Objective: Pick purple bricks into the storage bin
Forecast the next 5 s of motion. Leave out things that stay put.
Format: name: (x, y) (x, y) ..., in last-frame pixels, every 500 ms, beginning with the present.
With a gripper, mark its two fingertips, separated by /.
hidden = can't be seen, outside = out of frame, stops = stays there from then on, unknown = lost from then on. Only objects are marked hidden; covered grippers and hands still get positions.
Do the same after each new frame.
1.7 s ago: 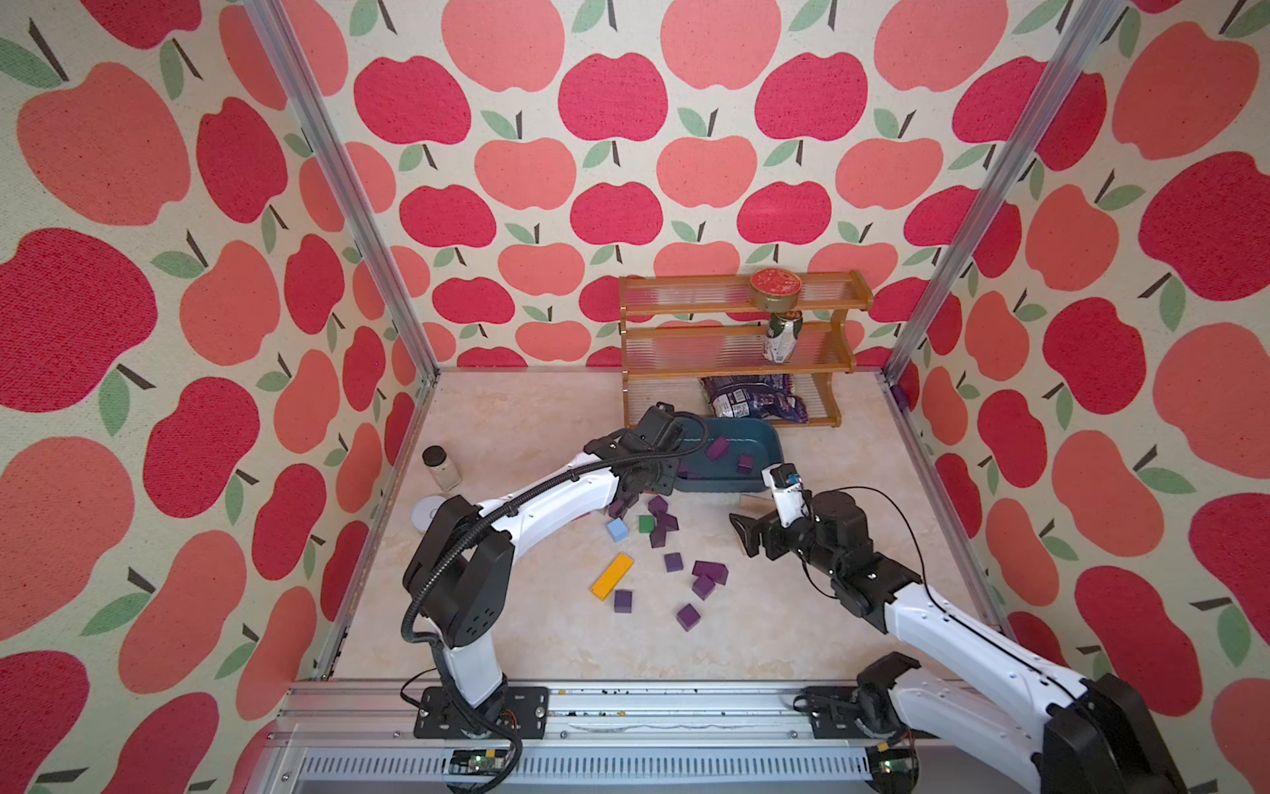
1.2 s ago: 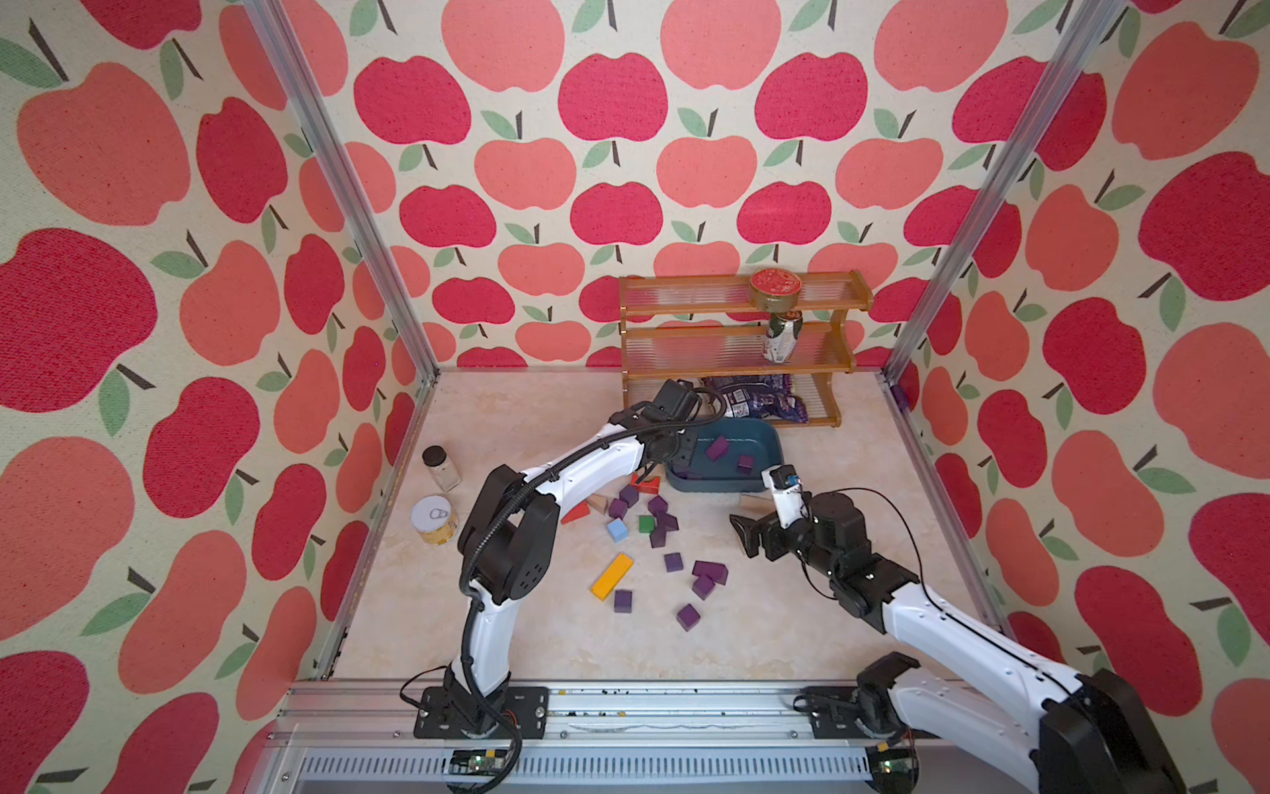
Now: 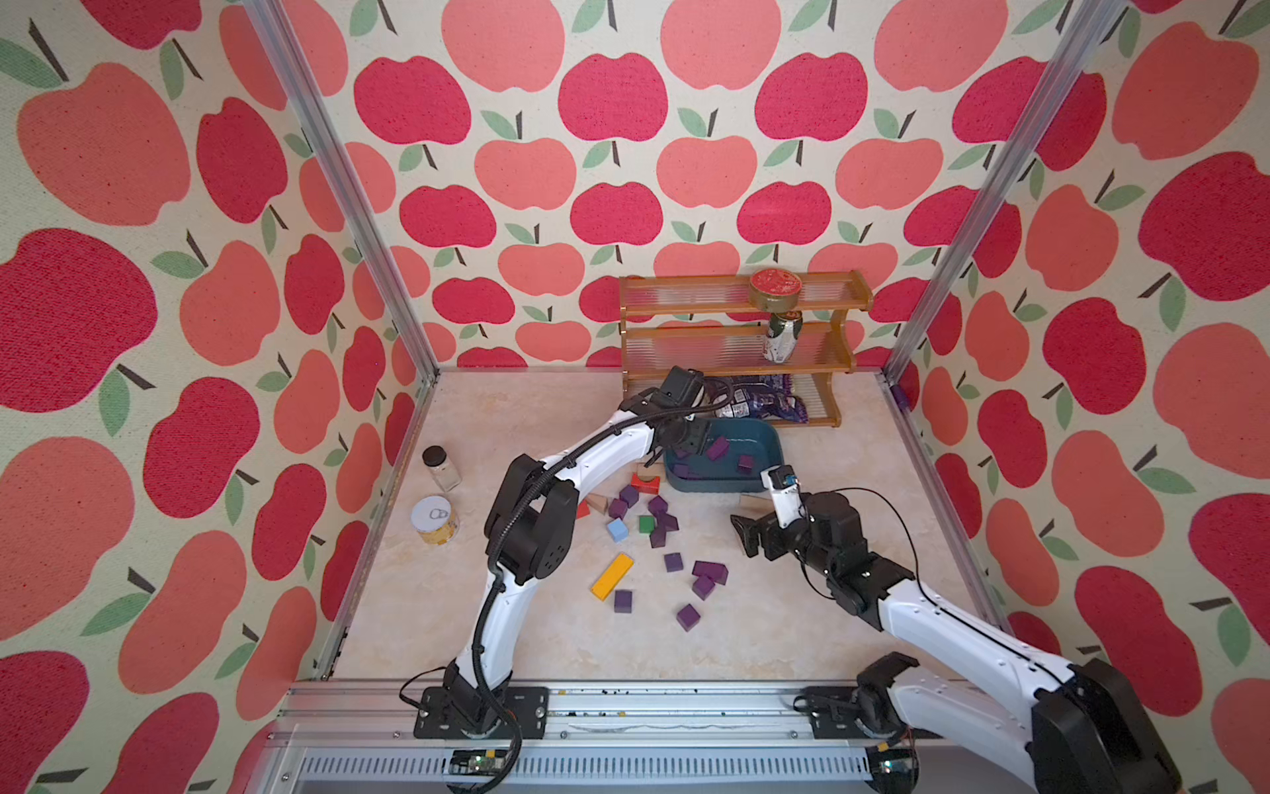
left gripper: (689, 435)/(701, 441) (682, 435)/(701, 442) (669, 450)/(691, 460) (644, 486)/(666, 501) (623, 509)/(645, 527) (611, 516)/(634, 534) stops
right gripper: (748, 556)/(730, 516) (748, 555)/(730, 515) (747, 558)/(728, 519) (744, 573)/(722, 536) (745, 592)/(721, 558) (745, 600)/(723, 569) (741, 603)/(719, 573) (738, 605)/(716, 576) (732, 603)/(714, 577) (729, 594)/(714, 574) (724, 587)/(715, 569)

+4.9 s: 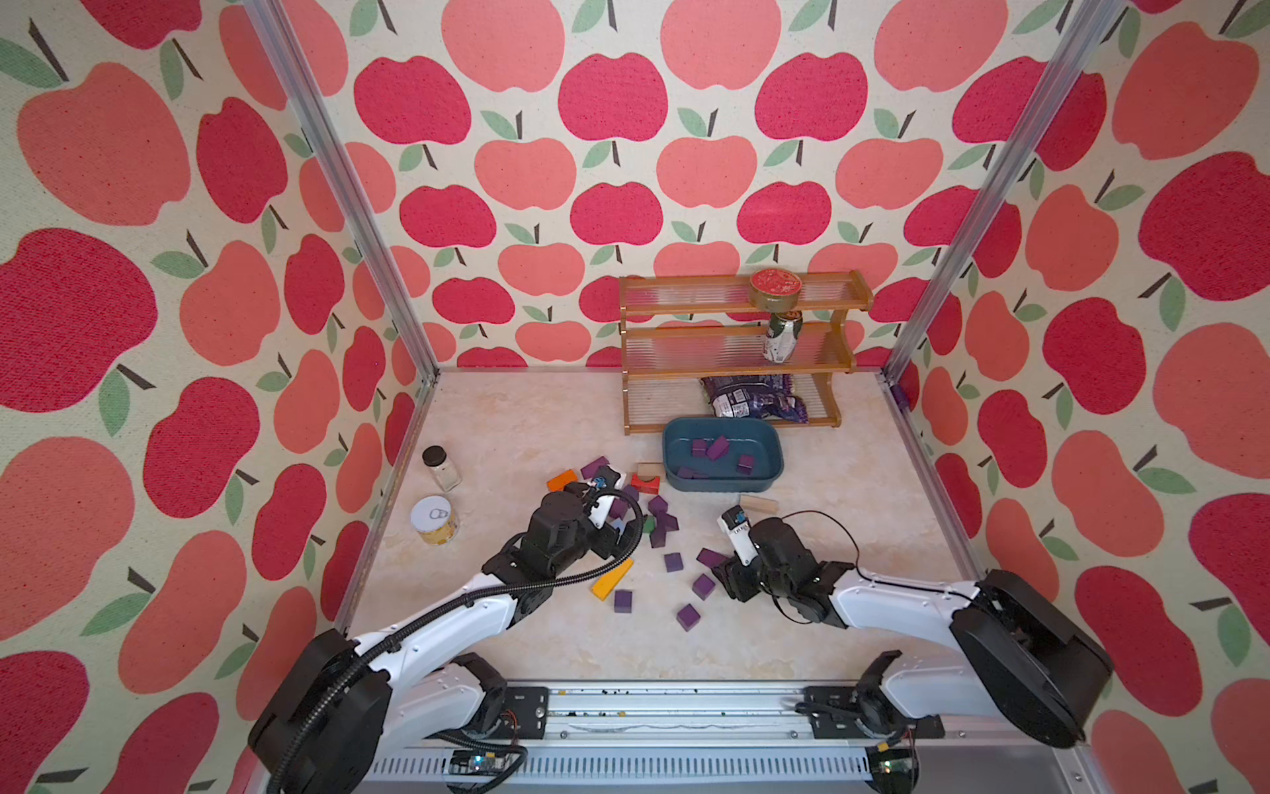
long purple brick: (714, 562) (716, 555) (718, 545) (712, 499) (712, 455) (703, 458) stops
right gripper: (724, 588)/(714, 570) (725, 580)/(716, 564) (726, 571)/(718, 555) (716, 525)/(710, 507) (713, 480)/(709, 461) (696, 468)/(694, 446) (695, 492)/(688, 462) (714, 535)/(701, 505) (733, 571)/(717, 539) (739, 598)/(721, 566) (724, 608)/(704, 578)

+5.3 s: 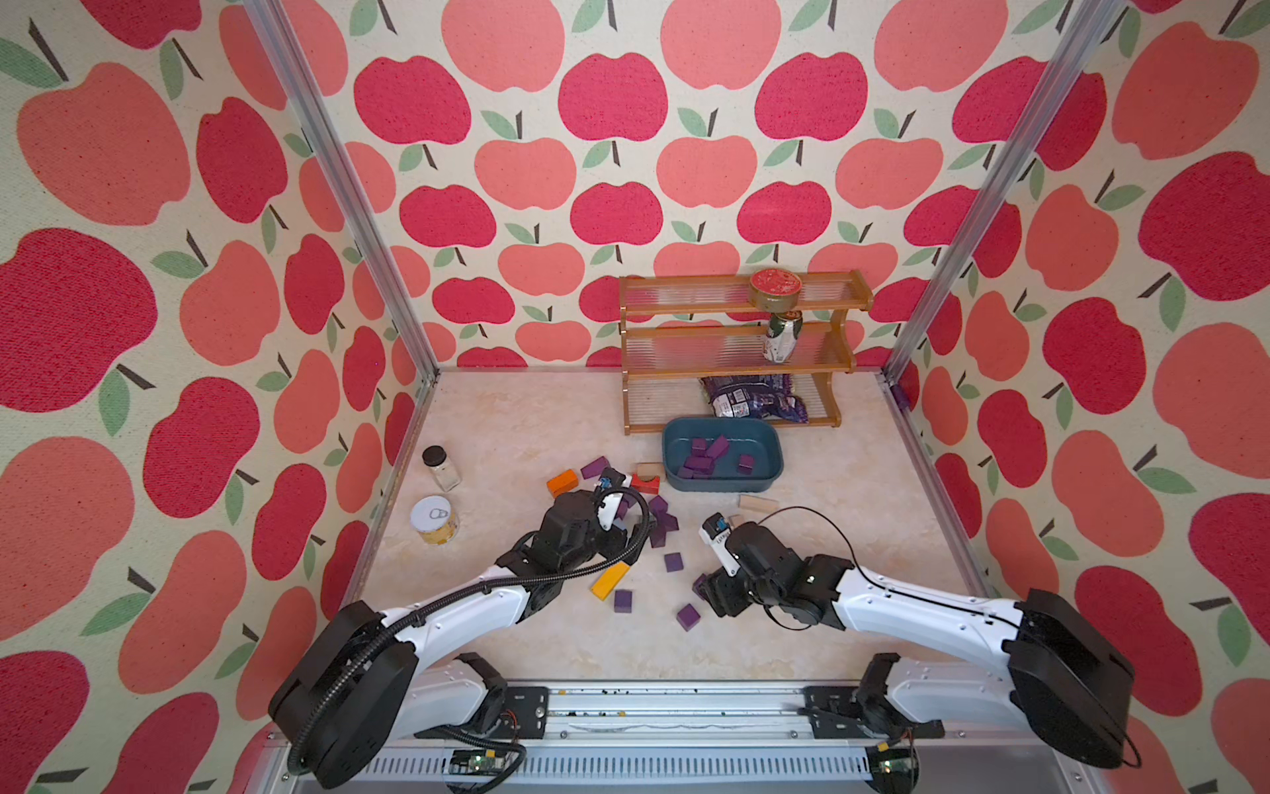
purple cube: (702, 586) hidden hidden hidden hidden hidden hidden hidden hidden (752, 447) hidden
right gripper: (716, 613)/(695, 584) (710, 609)/(693, 588) (707, 599)/(696, 584) (708, 584)/(698, 568) (718, 553)/(709, 536) (727, 523)/(720, 505) (738, 491)/(732, 474) (751, 459)/(748, 443) (754, 448)/(751, 429) (749, 453)/(746, 429) (745, 484)/(739, 457)

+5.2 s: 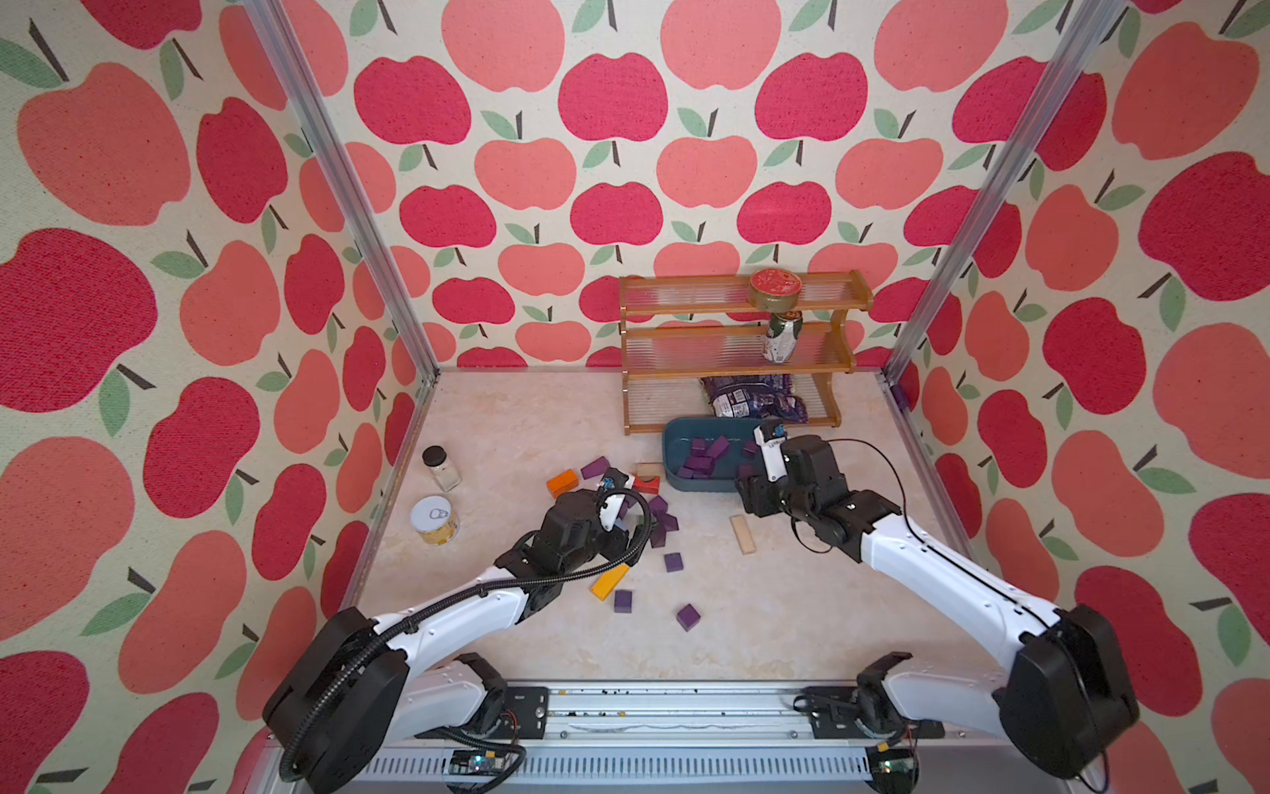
left gripper: (623, 518)/(645, 534) (623, 518)/(645, 534) (617, 516)/(639, 532) (606, 517)/(628, 532) (597, 521)/(620, 534) stops
right gripper: (746, 510)/(736, 480) (742, 566)/(726, 532) (714, 588)/(695, 558) (696, 582)/(678, 555) (684, 583)/(667, 558) (677, 582)/(663, 560) (677, 579)/(663, 558) (677, 577)/(663, 556) (676, 574)/(664, 556) (675, 571)/(665, 555) (683, 550)/(674, 534)

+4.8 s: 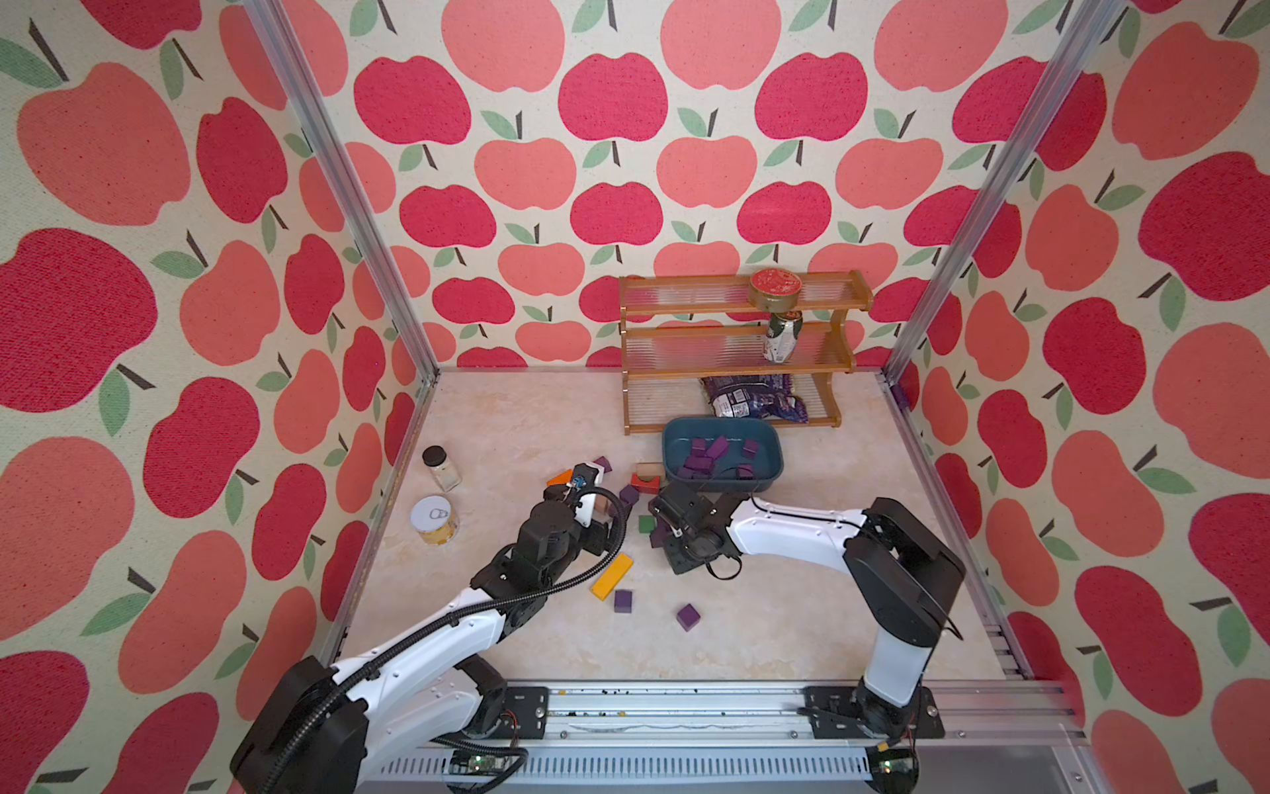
right gripper: (675, 570)/(665, 554) (696, 520)/(688, 504) (715, 471)/(709, 456) (718, 440)/(712, 426) (720, 439)/(715, 421) (713, 463)/(707, 438) (705, 534)/(692, 506) (702, 597)/(683, 568) (701, 614)/(681, 584) (699, 628)/(680, 598) (698, 636)/(678, 608)

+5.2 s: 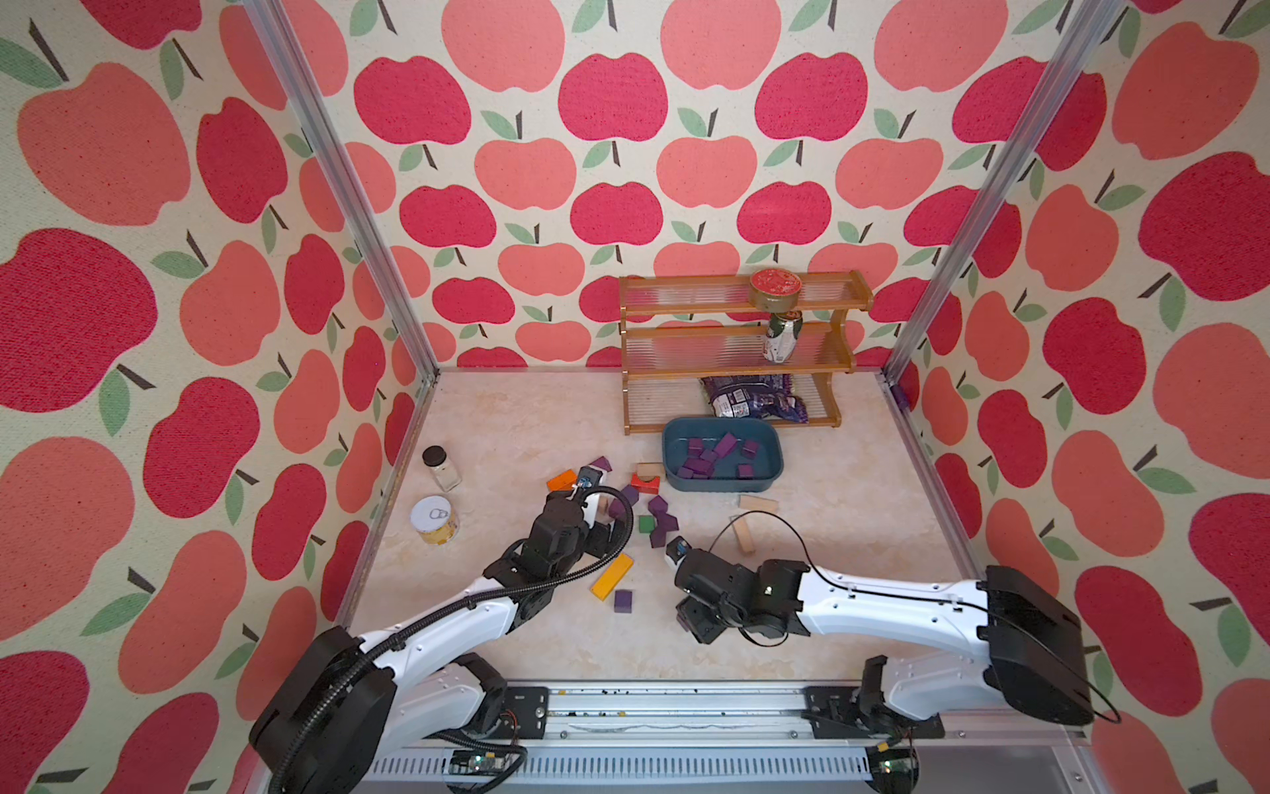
right gripper: (698, 639)/(677, 611) (697, 643)/(676, 616) (693, 641)/(674, 618) (689, 640)/(672, 620) (687, 633)/(672, 615) (689, 619)/(675, 603) (692, 602)/(679, 586) (700, 575)/(687, 558) (714, 546)/(704, 528) (731, 503)/(723, 485) (735, 472)/(729, 455)

